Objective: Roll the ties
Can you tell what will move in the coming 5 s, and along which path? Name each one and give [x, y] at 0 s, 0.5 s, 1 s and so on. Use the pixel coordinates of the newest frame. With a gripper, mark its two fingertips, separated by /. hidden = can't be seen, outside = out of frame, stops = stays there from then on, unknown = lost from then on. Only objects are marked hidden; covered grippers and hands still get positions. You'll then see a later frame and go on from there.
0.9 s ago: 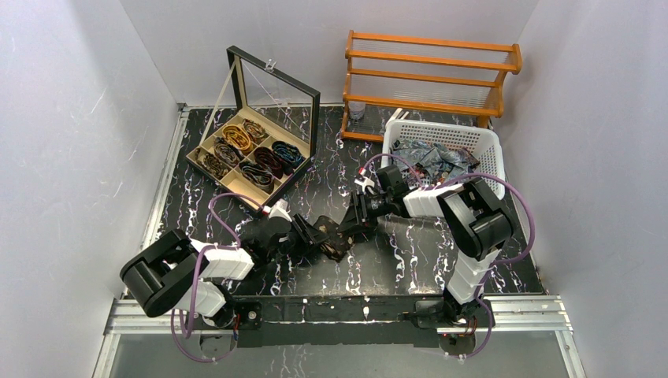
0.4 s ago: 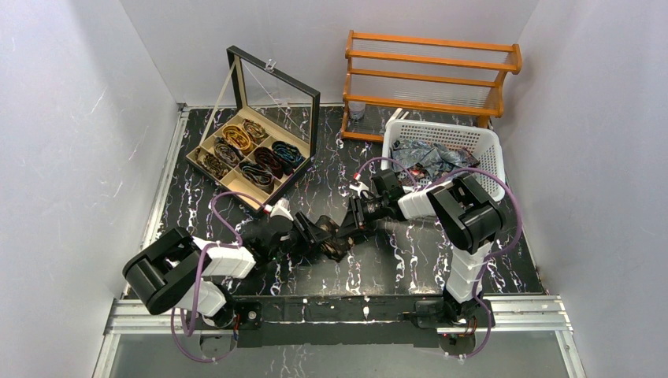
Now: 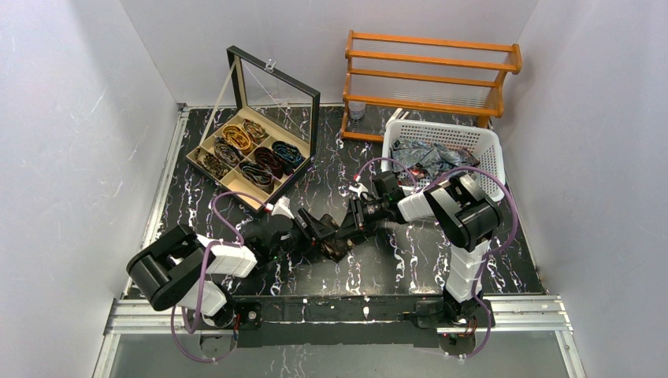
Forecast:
dark brown patterned rolled tie: [333, 238] [333, 238] [314, 226] [276, 193] [256, 185] [251, 181] [252, 181] [242, 190] [241, 192] [242, 189] [245, 188]
left gripper: [331, 233]/[322, 249] [327, 234]/[321, 246] [313, 221]/[306, 232] [279, 188]/[270, 197] [256, 175]/[246, 185] [250, 171]/[240, 181] [250, 170]/[241, 181] [242, 178]/[231, 188] [241, 180]/[231, 190] [242, 176]/[232, 186] [243, 171]/[229, 185]
right gripper: [336, 234]/[345, 240] [336, 232]/[345, 238] [338, 221]/[345, 226] [340, 214]/[349, 217] [341, 218]/[349, 221] [341, 221]/[350, 224] [341, 223]/[350, 226] stops

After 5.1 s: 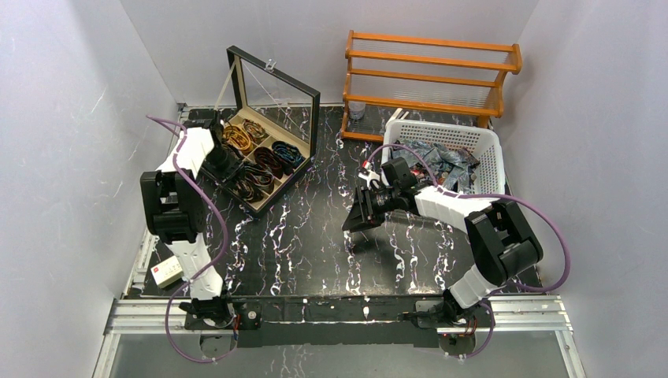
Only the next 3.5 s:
left gripper: [243, 170]/[229, 185] [246, 168]/[229, 186] [243, 161]/[224, 182] [244, 165]/[226, 185] [242, 161]/[224, 183] [241, 157]/[228, 176] [245, 181]/[238, 196] [232, 184]/[227, 195]
right gripper: [342, 229]/[351, 232] [342, 230]/[351, 233] [342, 230]/[351, 233] [342, 230]/[351, 233] [342, 231]/[351, 234] [343, 214]/[350, 216] [351, 189]/[361, 196] [403, 153]/[419, 160]

